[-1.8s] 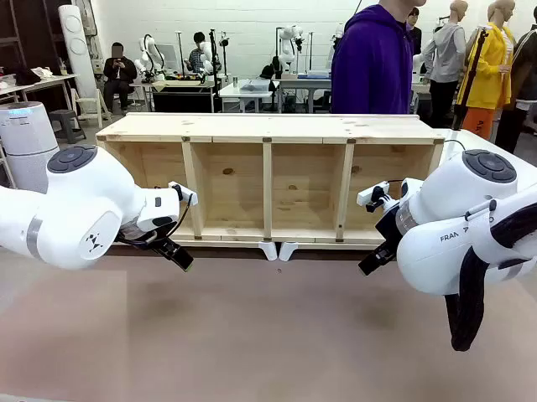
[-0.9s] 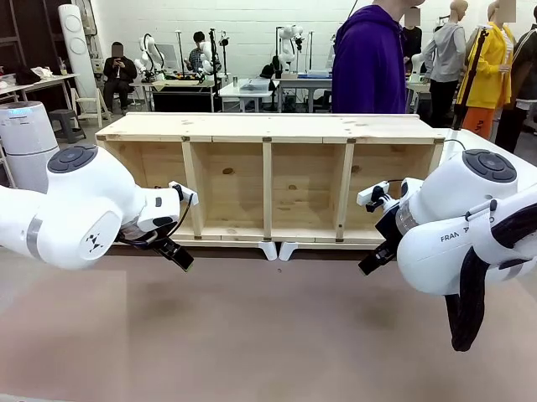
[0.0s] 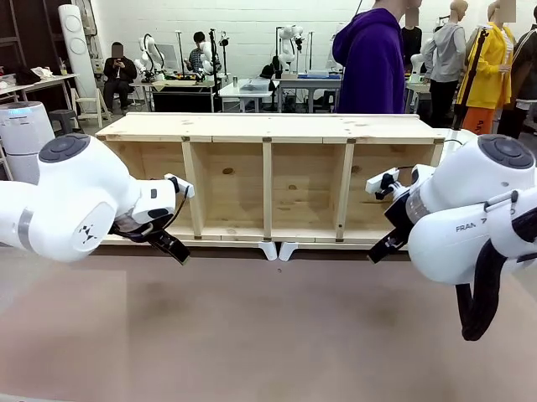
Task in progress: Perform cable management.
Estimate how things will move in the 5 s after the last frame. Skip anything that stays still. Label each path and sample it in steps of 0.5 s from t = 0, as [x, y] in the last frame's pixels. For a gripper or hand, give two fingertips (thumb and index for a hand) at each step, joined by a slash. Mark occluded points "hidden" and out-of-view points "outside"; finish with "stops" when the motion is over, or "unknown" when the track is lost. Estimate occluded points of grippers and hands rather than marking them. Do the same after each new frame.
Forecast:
black power cable with plug: [460, 166] [460, 166] [460, 166] [460, 166] [460, 166] [460, 166] [460, 166] [460, 168] [465, 170] [343, 130] [245, 98]
hand on the right: outside outside outside outside outside outside [438, 179]/[446, 181] [435, 178]/[440, 182] outside outside [250, 91]/[246, 97]
robot's left gripper: [186, 258]/[160, 241] [171, 232]/[143, 215] [140, 201]/[110, 187] [90, 177]/[54, 162] [68, 177]/[28, 158] stops
robot's right gripper: [401, 239]/[373, 257] [424, 207]/[392, 224] [460, 186]/[425, 203] [504, 166]/[462, 183] [523, 148]/[478, 168] stops

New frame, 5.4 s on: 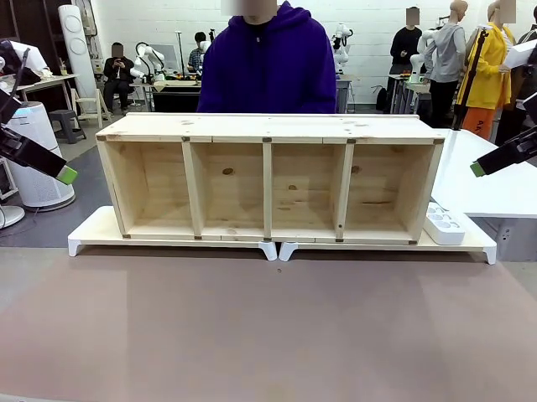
black power cable with plug: hidden hidden hidden hidden hidden hidden [221, 256] [221, 263] [221, 274] [221, 286] [203, 300]

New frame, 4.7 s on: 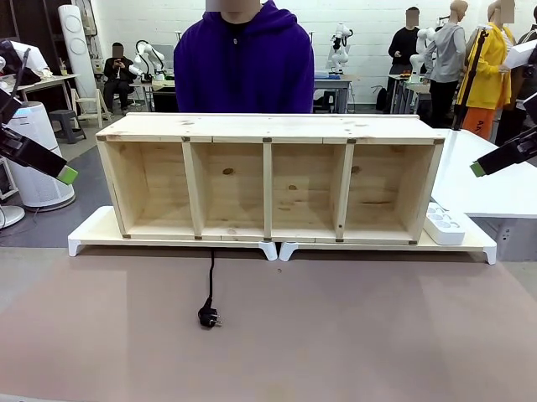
black power cable with plug: [211, 297] [197, 302] [188, 303] stops
robot's right gripper: [521, 150]/[477, 169] [521, 150]/[477, 169] [521, 150]/[477, 169] [521, 150]/[477, 169] [446, 161]/[411, 186] [340, 190]/[311, 218] [269, 236]/[238, 260] [243, 267]/[207, 288] [237, 278]/[203, 302] stops

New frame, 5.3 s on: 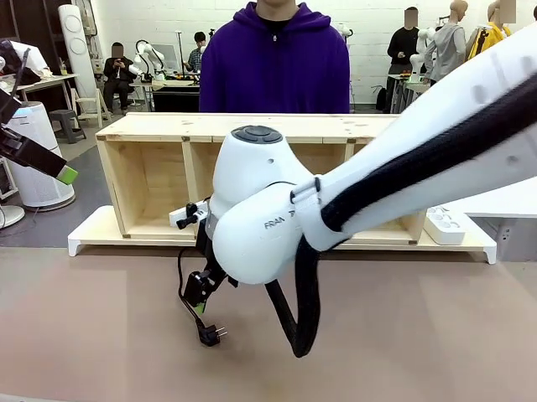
black power cable with plug: [186, 303] [186, 303] [186, 303] [186, 303] [186, 303] [187, 303] [193, 303] [201, 301] [203, 301] stops
robot's right gripper: [232, 284]/[199, 308] [218, 300]/[186, 323] [222, 310]/[188, 332] [218, 308]/[184, 330] [219, 315]/[192, 331] [217, 317]/[195, 330] [216, 320]/[198, 331] [213, 323]/[209, 326] stops

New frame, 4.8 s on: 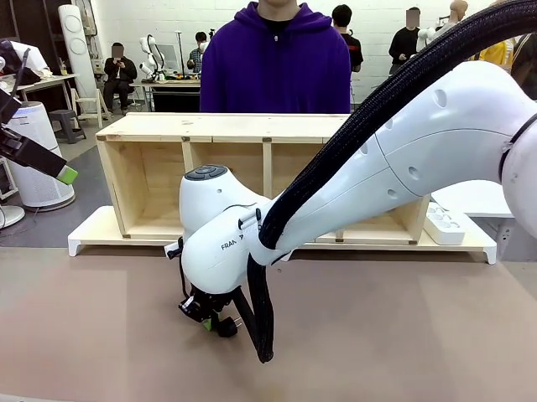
black power cable with plug: [203, 301] [211, 307] [219, 312] [234, 317] [259, 321] [268, 317] [273, 319] [273, 318] [307, 274] [352, 231] [380, 218]
robot's right gripper: [214, 323]/[209, 326] [214, 323]/[209, 326] [222, 341]/[217, 345] [245, 345]/[240, 350] [281, 355]/[274, 358] [282, 342]/[275, 344] [289, 348]/[281, 349] [289, 347]/[281, 349] [326, 290]/[318, 290] [400, 242]/[391, 241] [462, 212]/[453, 210]

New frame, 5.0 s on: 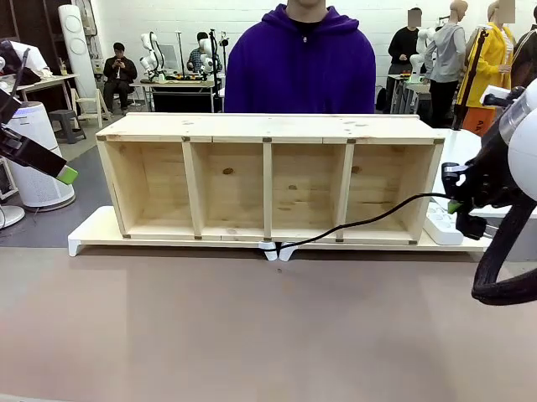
black power cable with plug: [380, 218] [387, 223] [383, 218] [395, 213] [408, 209] [402, 199] [393, 199] [389, 200] stops
robot's right gripper: [462, 212]/[453, 210] [475, 217]/[466, 216] [469, 208]/[461, 208] [477, 209]/[468, 208] [508, 193]/[500, 192] [510, 168]/[502, 168] [497, 155]/[490, 155] [484, 149]/[477, 149] stops

